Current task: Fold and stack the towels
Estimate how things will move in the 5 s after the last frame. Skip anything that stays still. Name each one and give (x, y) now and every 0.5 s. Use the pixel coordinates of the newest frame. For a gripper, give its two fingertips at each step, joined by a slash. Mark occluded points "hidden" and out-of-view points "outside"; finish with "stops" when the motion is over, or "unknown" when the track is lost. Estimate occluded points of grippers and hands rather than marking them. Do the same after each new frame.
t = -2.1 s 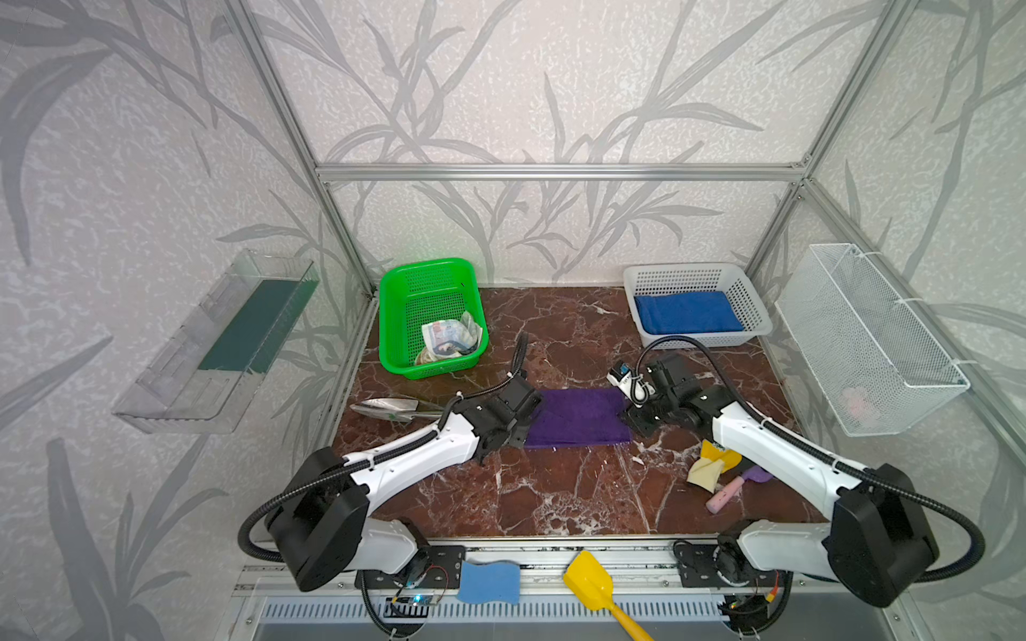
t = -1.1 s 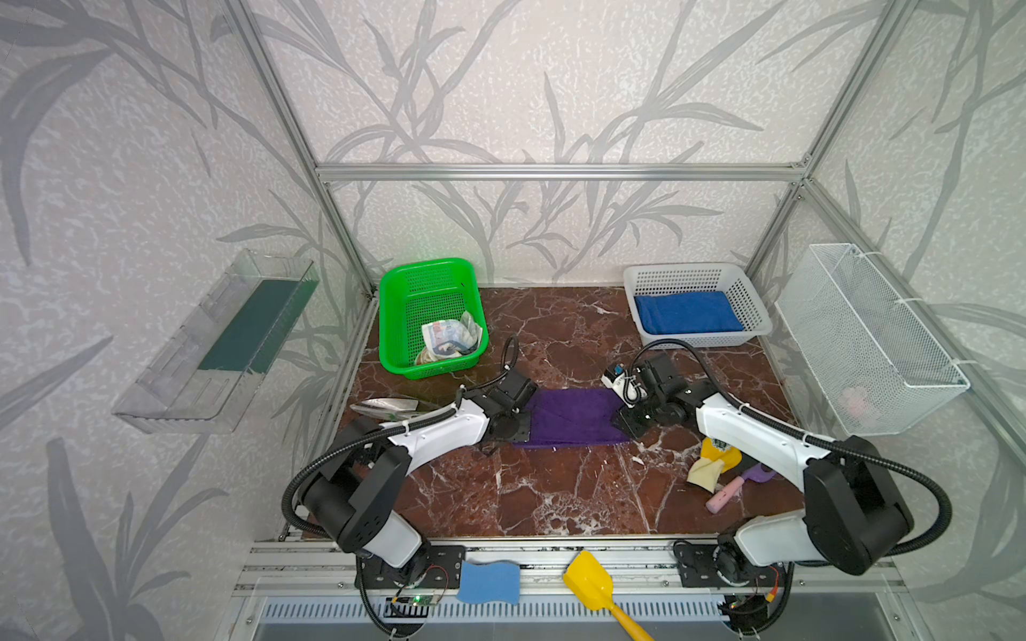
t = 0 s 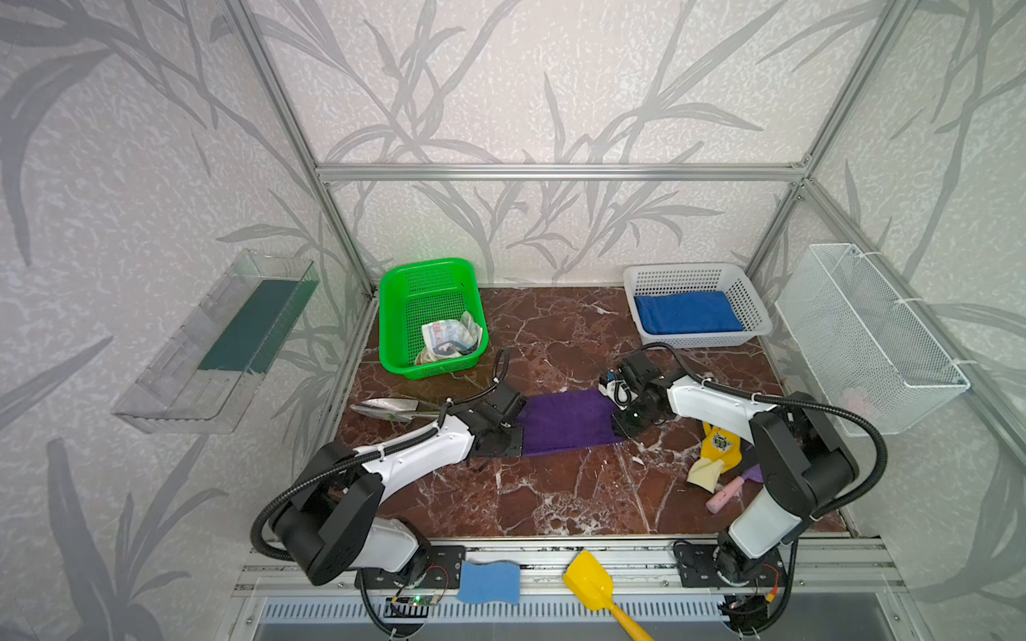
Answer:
purple towel: (569, 420) (563, 423) (563, 423) (566, 423) (572, 421) (572, 421) (572, 421) (572, 418) (575, 415) (576, 394) (588, 363)
robot's left gripper: (512, 445)/(513, 445) (499, 447)/(513, 447) (510, 427)/(525, 428) (524, 429)/(538, 429) (519, 439)/(533, 440) (519, 437)/(533, 438) (519, 437)/(533, 437) (519, 437)/(533, 437) (520, 435)/(537, 436) (519, 420)/(539, 422) (510, 422)/(529, 425)
robot's right gripper: (614, 432)/(624, 425) (614, 430)/(625, 424) (615, 426)/(627, 419) (627, 395)/(660, 396) (623, 409)/(652, 410) (617, 425)/(640, 428) (608, 417)/(625, 419) (602, 413)/(609, 414) (604, 412)/(605, 412) (605, 366)/(606, 366) (613, 332)/(614, 332)

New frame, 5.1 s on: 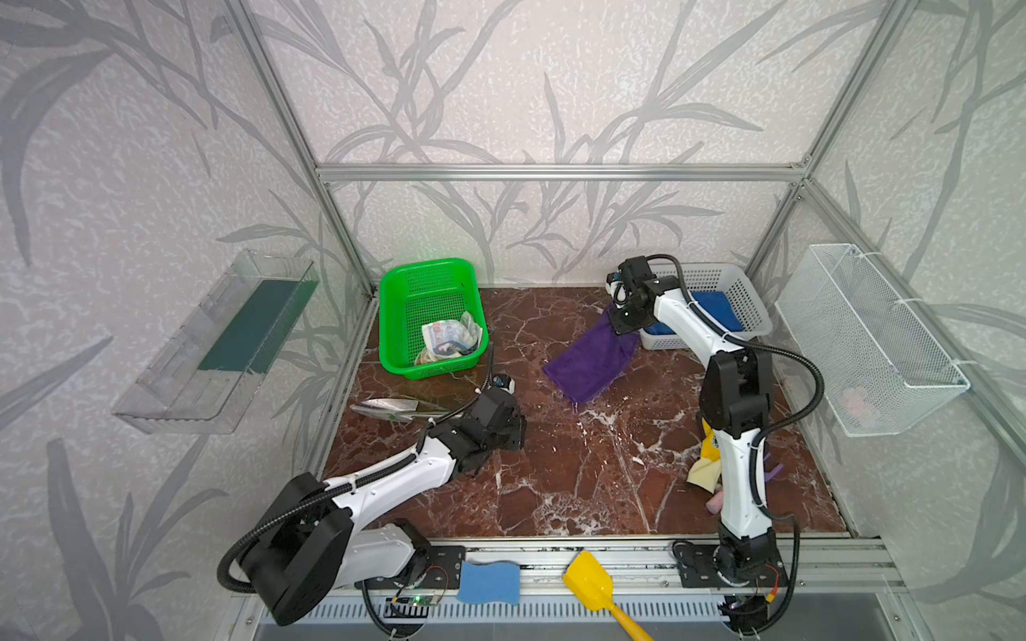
purple towel: (592, 357) (609, 330) (625, 316) (643, 312) (651, 312) (655, 307) (668, 299) (673, 299) (672, 303) (685, 308) (699, 310)
white plastic basket: (696, 304) (696, 304) (697, 304) (707, 304) (713, 304) stops
folded blue towel: (688, 312) (688, 312) (689, 312) (701, 312) (707, 312) (708, 312) (712, 311) stops
robot's right gripper: (617, 325)/(618, 325) (630, 294)/(631, 294) (657, 285)/(658, 285) (682, 285)/(683, 285) (685, 291)/(686, 290) (690, 277)/(691, 276) (707, 272)/(708, 272) (722, 270)/(723, 270) (718, 283)/(719, 282) (718, 297)/(719, 297) (737, 292)/(738, 292)

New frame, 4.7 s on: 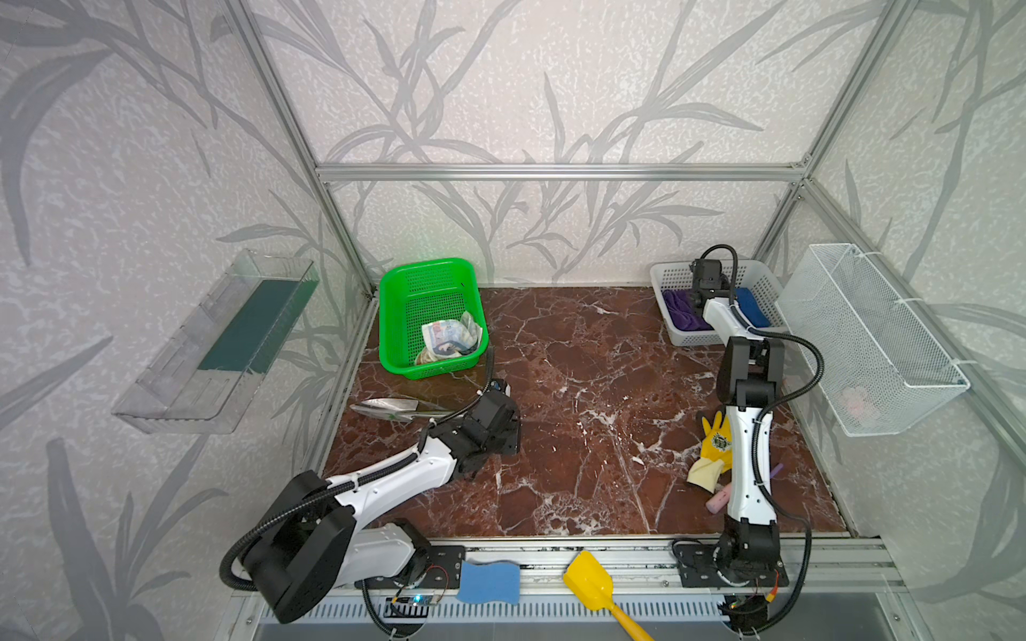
white plastic basket: (720, 303) (720, 303) (720, 303) (720, 303) (720, 303) (720, 303) (715, 303) (704, 302) stops
robot's left gripper: (501, 429)/(521, 431) (505, 432)/(526, 434) (508, 428)/(528, 430) (509, 424)/(529, 427) (500, 412)/(529, 416) (489, 389)/(519, 391) (475, 374)/(507, 376) (452, 352)/(485, 351) (430, 339)/(465, 333) (433, 345)/(460, 339) (449, 342)/(449, 342)
robot's right gripper: (726, 295)/(727, 294) (743, 290)/(744, 289) (743, 293)/(750, 289) (735, 305)/(756, 295) (698, 277)/(722, 267) (656, 278)/(682, 270) (639, 307)/(664, 304) (614, 301)/(638, 297) (615, 300)/(641, 295) (601, 337)/(627, 329) (599, 352)/(625, 343)

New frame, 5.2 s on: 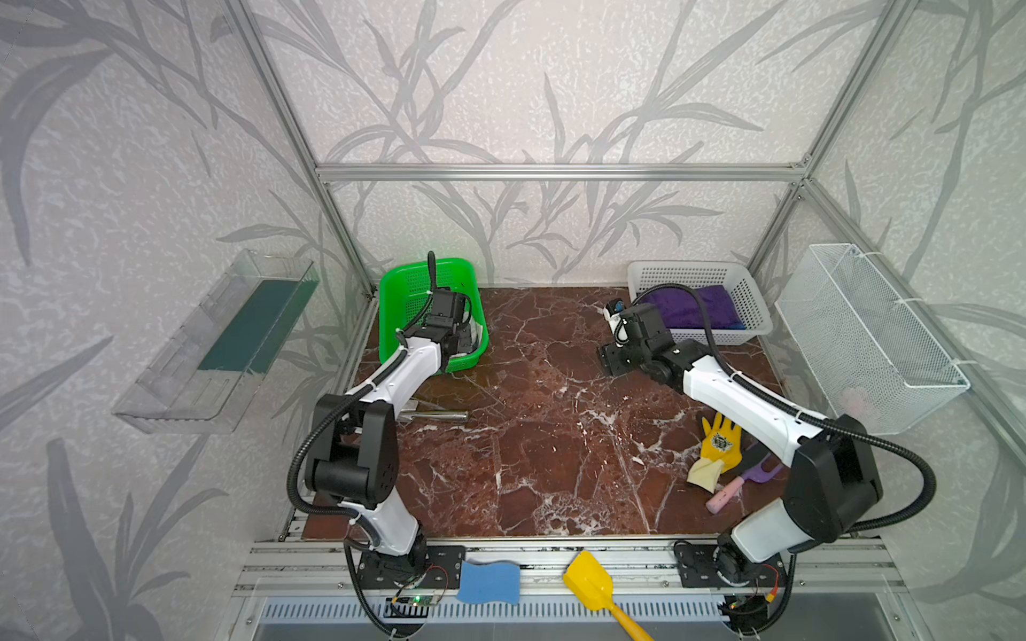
multicoloured printed towel: (457, 338) (527, 361) (575, 388) (575, 395) (575, 397) (575, 396) (572, 395) (571, 394) (571, 394) (582, 396) (595, 394)
robot's left gripper: (453, 337)/(453, 337) (512, 317)/(512, 317) (551, 357)/(551, 357) (545, 374)/(548, 375) (538, 391)/(558, 404) (526, 389)/(558, 408) (498, 377)/(531, 382) (493, 381)/(526, 385) (490, 386)/(523, 389) (499, 394)/(529, 403) (543, 400)/(568, 421)
robot's right gripper: (599, 353)/(625, 343) (610, 363)/(637, 354) (622, 371)/(650, 362) (612, 380)/(638, 370) (609, 372)/(635, 361) (593, 361)/(615, 346) (574, 381)/(590, 369) (542, 367)/(557, 359) (536, 378)/(537, 377) (584, 374)/(586, 373) (620, 384)/(622, 384)

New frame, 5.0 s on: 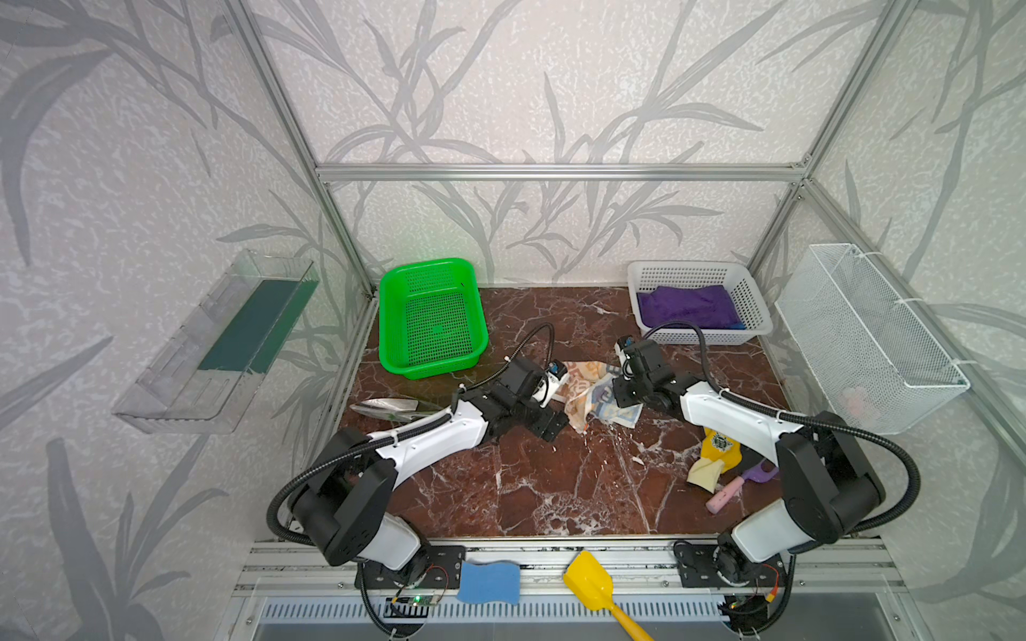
multicoloured printed towel: (595, 394) (604, 394) (609, 393) (598, 387) (590, 389) (588, 393) (584, 396) (574, 403) (571, 406) stops
robot's left gripper: (542, 399)/(568, 421) (576, 407)/(597, 429) (582, 404)/(582, 404) (552, 361)/(552, 361) (540, 386)/(540, 386) (550, 437)/(552, 440) (539, 443)/(554, 461) (527, 424)/(546, 440) (493, 408)/(516, 414) (476, 407)/(501, 409) (462, 405)/(493, 405)
robot's right gripper: (620, 384)/(622, 384) (624, 383)/(627, 382) (628, 375)/(631, 375) (618, 359)/(622, 358) (597, 358)/(608, 349) (571, 361)/(581, 348) (564, 385)/(572, 378) (597, 422)/(604, 417) (582, 399)/(588, 382) (560, 412)/(554, 393) (551, 409)/(542, 393)

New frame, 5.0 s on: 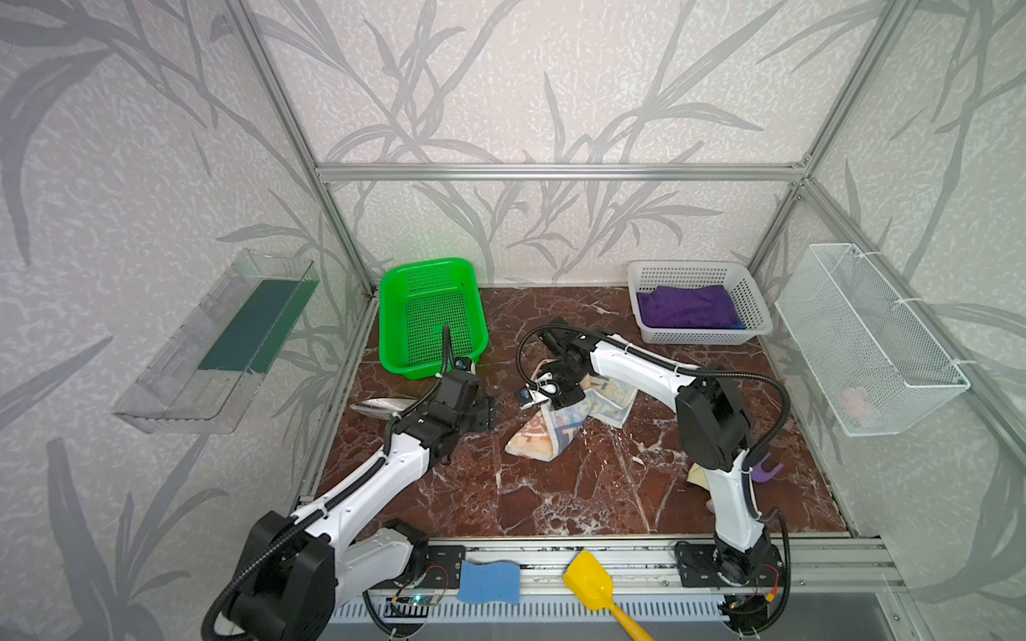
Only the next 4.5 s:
multicoloured printed towel: (567, 409) (567, 409) (568, 409) (569, 409) (571, 399) (582, 385) stops
robot's left gripper: (462, 405)/(493, 405) (448, 410)/(480, 406) (447, 412)/(478, 408) (455, 414)/(485, 412) (476, 390)/(505, 399) (501, 375)/(521, 400) (518, 364)/(531, 391) (520, 368)/(525, 394) (524, 374)/(527, 396) (528, 371)/(531, 391)
robot's right gripper: (551, 409)/(542, 393) (549, 416)/(541, 402) (545, 414)/(542, 408) (543, 407)/(543, 407) (566, 376)/(566, 376) (593, 345)/(593, 345) (596, 356)/(597, 356) (600, 362)/(600, 362) stops

